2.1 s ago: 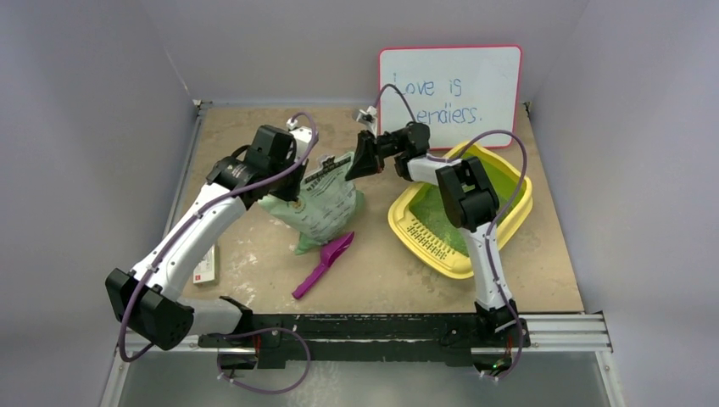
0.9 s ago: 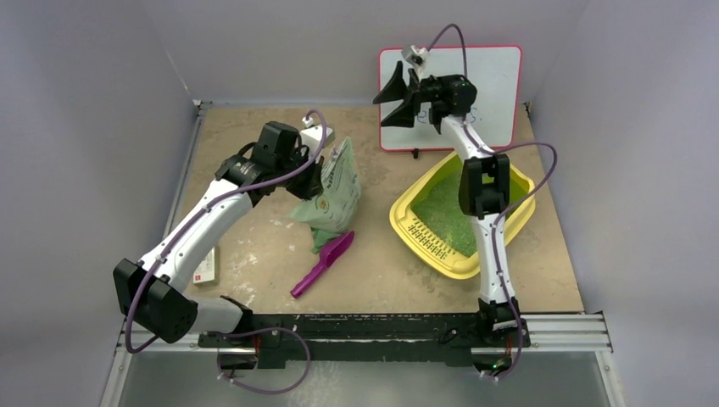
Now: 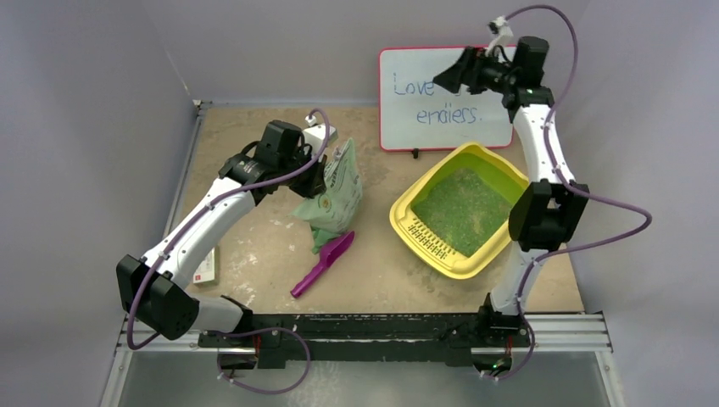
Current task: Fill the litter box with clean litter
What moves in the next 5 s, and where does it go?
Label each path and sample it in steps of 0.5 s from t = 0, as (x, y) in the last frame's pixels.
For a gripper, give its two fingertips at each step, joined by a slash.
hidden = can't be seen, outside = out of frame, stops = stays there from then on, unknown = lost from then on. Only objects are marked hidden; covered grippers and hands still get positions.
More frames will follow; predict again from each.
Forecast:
green litter bag: (333, 196) (333, 196) (333, 196) (333, 197) (334, 199) (336, 206) (335, 218) stops
black bag clip: (333, 160) (333, 160) (334, 161) (335, 162) (338, 164) (349, 172) (345, 187) (344, 189) (344, 190) (346, 191) (365, 189)
robot's right gripper: (432, 79)/(451, 76) (418, 129)/(447, 114) (373, 162)/(384, 137) (357, 166)/(351, 140) (350, 167)/(346, 155) (362, 174)/(362, 174) (366, 200)/(367, 199) (364, 203)/(374, 175) (344, 196)/(346, 177) (348, 193)/(348, 189) (360, 177)/(361, 173)

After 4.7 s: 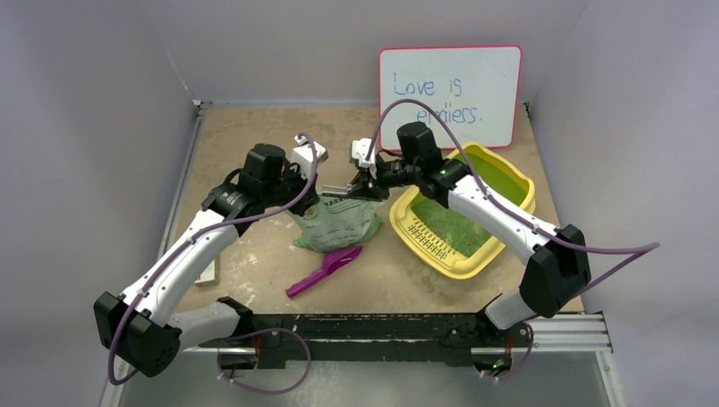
black bag clip: (349, 191) (377, 188) (381, 264) (374, 294) (376, 286) stops
robot's left gripper: (320, 199)/(320, 200) (320, 199)/(321, 200) (319, 197)/(320, 198) (319, 197)/(319, 197) (318, 196)/(321, 198) (319, 197)/(322, 199) (319, 196)/(323, 199) (262, 160)/(286, 160) (264, 192)/(287, 180) (293, 181)/(305, 173) (306, 172)/(307, 172)
robot's right gripper: (349, 190)/(349, 187) (378, 189)/(379, 185) (383, 276)/(384, 274) (367, 291)/(368, 286) (370, 271)/(379, 253) (361, 184)/(381, 163) (342, 204)/(344, 190) (344, 195)/(344, 193) (346, 193)/(346, 192) (349, 195)/(349, 193) (359, 185)/(365, 173)

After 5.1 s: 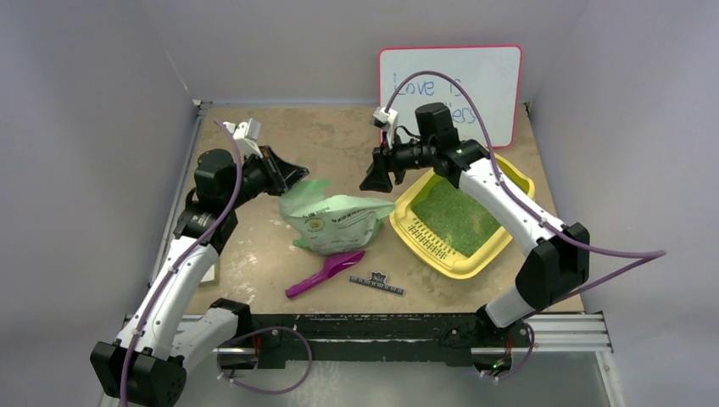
green litter bag: (335, 218) (339, 235) (340, 238) (340, 238) (337, 232) (336, 221) (338, 216) stops
robot's left gripper: (307, 170)/(308, 170) (306, 172)/(306, 172) (284, 178)/(299, 178) (274, 197)/(291, 198) (276, 201)/(293, 202) (274, 196)/(291, 198) (280, 197)/(297, 204) (266, 194)/(285, 202) (269, 200)/(288, 208) (278, 195)/(294, 202) (297, 195)/(298, 195)
robot's right gripper: (359, 187)/(365, 174) (331, 221)/(333, 199) (348, 223)/(352, 191) (337, 249)/(335, 222) (327, 236)/(327, 236) (324, 202)/(324, 202) (319, 195)/(319, 195) (319, 193)/(319, 193) (317, 190)/(317, 190) (317, 191)/(317, 191) (325, 187)/(331, 177)

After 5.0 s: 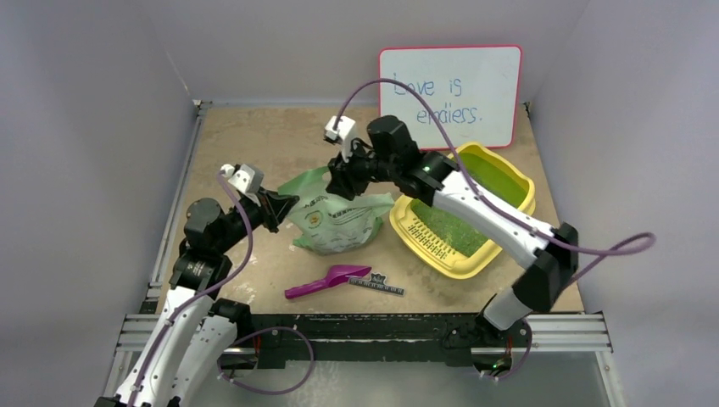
robot's right gripper: (327, 187)/(334, 176) (368, 204)/(384, 181) (357, 206)/(358, 196) (349, 227)/(349, 227) (359, 188)/(359, 188) (374, 182)/(388, 170) (376, 208)/(394, 194) (376, 216)/(384, 199) (378, 220)/(380, 205) (380, 203)/(380, 203) (379, 191)/(380, 191)

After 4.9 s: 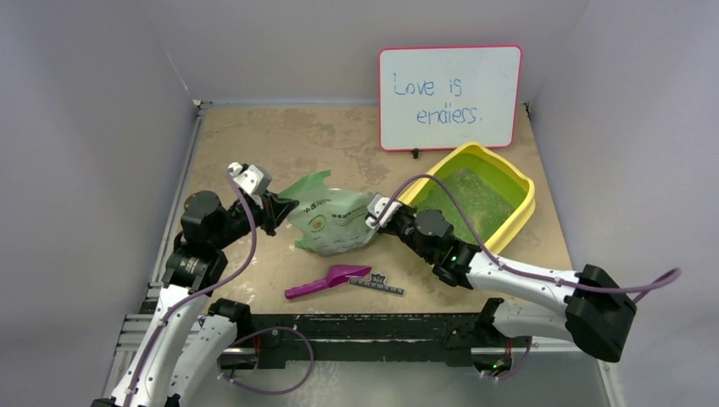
robot's left gripper: (297, 199)/(297, 200) (297, 199)/(298, 200) (298, 201)/(299, 201) (299, 202)/(300, 203) (299, 203)/(300, 204) (305, 210)/(306, 211) (306, 216)/(308, 218) (305, 214)/(305, 215) (301, 210)/(306, 217) (296, 209)/(305, 220) (301, 210)/(302, 211)
robot's right gripper: (379, 195)/(379, 195) (387, 172)/(414, 154) (346, 210)/(354, 193) (344, 216)/(349, 201) (347, 221)/(354, 207) (359, 220)/(374, 195) (341, 220)/(352, 196) (353, 224)/(368, 203) (368, 205)/(389, 182) (383, 222)/(404, 202) (349, 259)/(361, 244)

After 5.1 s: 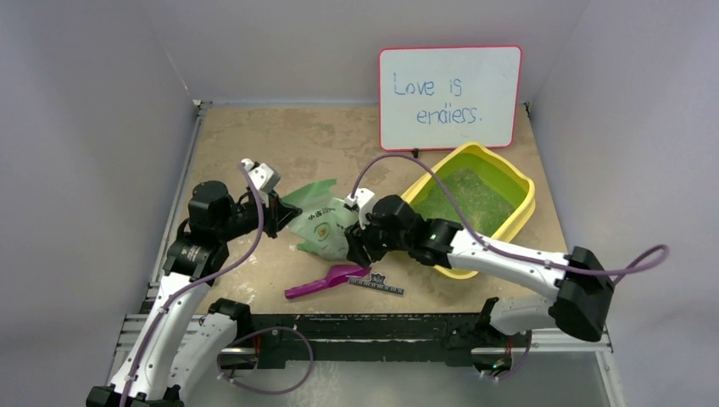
green litter bag: (331, 221) (331, 206) (335, 207) (337, 209) (336, 210) (335, 211) (340, 219) (343, 223) (348, 227) stops
robot's left gripper: (301, 208)/(302, 209) (301, 198)/(302, 198) (302, 203)/(302, 204) (304, 210)/(305, 211) (303, 211)/(304, 212) (302, 210)/(303, 211) (301, 212)/(302, 213) (299, 209)/(304, 215) (294, 210)/(306, 223) (289, 206)/(307, 226) (268, 217)/(289, 217)
robot's right gripper: (348, 256)/(359, 243) (345, 220)/(357, 213) (369, 204)/(390, 194) (379, 200)/(401, 184) (373, 204)/(379, 177) (368, 192)/(367, 184) (382, 206)/(382, 206) (391, 204)/(402, 186) (403, 220)/(418, 202) (404, 231)/(417, 215) (411, 248)/(422, 236)

